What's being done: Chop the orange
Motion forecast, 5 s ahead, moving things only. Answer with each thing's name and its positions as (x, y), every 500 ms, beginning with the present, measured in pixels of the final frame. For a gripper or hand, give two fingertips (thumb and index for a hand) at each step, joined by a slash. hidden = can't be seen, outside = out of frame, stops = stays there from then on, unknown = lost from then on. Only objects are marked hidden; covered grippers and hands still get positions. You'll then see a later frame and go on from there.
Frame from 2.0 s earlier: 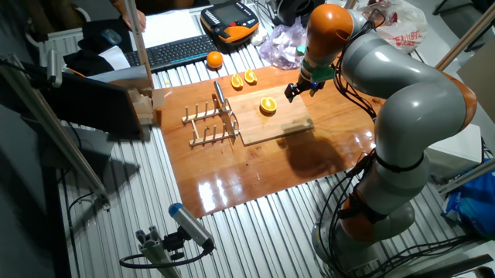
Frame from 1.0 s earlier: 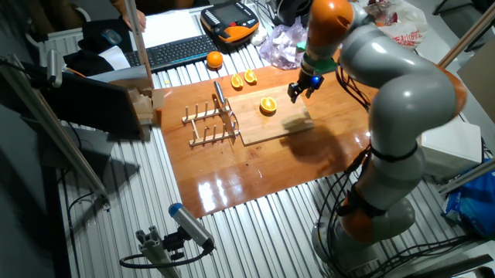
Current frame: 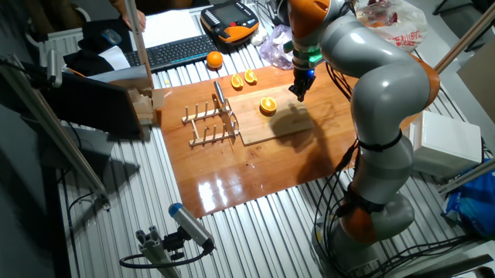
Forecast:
human hand: (145, 22)/(142, 31) (145, 22)/(142, 31) (151, 19)/(149, 28) (177, 9)/(177, 17) (175, 9)/(177, 16) (170, 10)/(171, 18) (146, 16)/(144, 26) (144, 20)/(142, 28) stops
gripper: (298, 101)/(298, 101) (298, 101)/(298, 101) (298, 101)/(298, 101) (298, 101)/(298, 101) (298, 101)/(298, 101) (298, 101)/(298, 101) (298, 101)/(298, 101) (297, 101)/(297, 101) (297, 101)/(297, 101) (289, 100)/(291, 99) (277, 108)/(279, 107)

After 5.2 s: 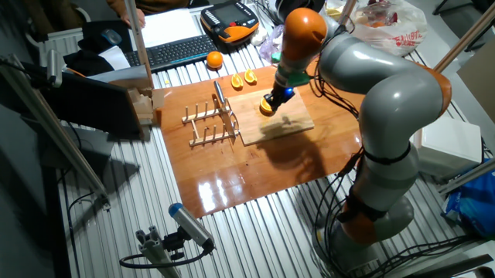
gripper: (272, 110)/(274, 110) (270, 111)/(270, 111) (270, 111)/(270, 111) (266, 109)/(266, 109) (248, 104)/(251, 103) (232, 110)/(239, 109) (227, 113)/(234, 113) (225, 117)/(232, 117) stops

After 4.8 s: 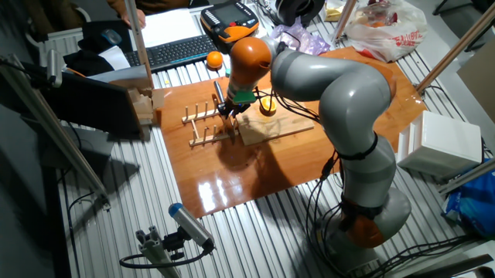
steel knife: (225, 112) (225, 112) (225, 112) (225, 112) (225, 113) (224, 112) (229, 107) (236, 103) (246, 99) (256, 96) (263, 95)
gripper: (225, 118)/(231, 117) (225, 118)/(231, 117) (222, 117)/(229, 116) (221, 117)/(227, 115) (223, 116)/(225, 116) (224, 116)/(224, 116) (227, 112)/(227, 112) (234, 107)/(235, 107) (244, 100)/(245, 100) (254, 98)/(255, 98) (263, 97)/(263, 97)

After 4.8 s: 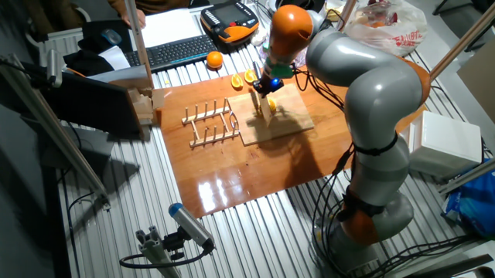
steel knife: (262, 95) (264, 95) (265, 95) (270, 93) stops
gripper: (261, 97)/(262, 97) (263, 97)/(263, 97) (263, 97)/(263, 98) (267, 95)/(267, 96) (272, 94)/(272, 94) (271, 92)/(272, 92) stops

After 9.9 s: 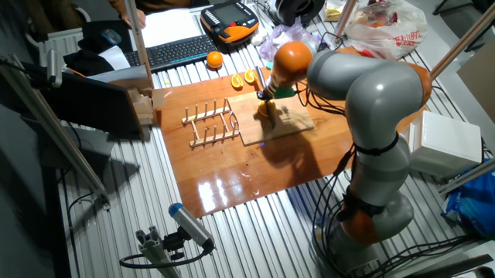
steel knife: (266, 100) (266, 100) (265, 101) (265, 101) (265, 98) (261, 95) (257, 97) (255, 100) (256, 101) (250, 97) (239, 96)
gripper: (264, 101)/(264, 101) (263, 102)/(264, 102) (263, 104)/(263, 104) (262, 103)/(262, 103) (263, 99)/(263, 99) (258, 95)/(259, 95) (253, 101)/(253, 101) (253, 101)/(253, 101) (253, 101)/(253, 101) (249, 99)/(250, 99) (238, 97)/(238, 97)

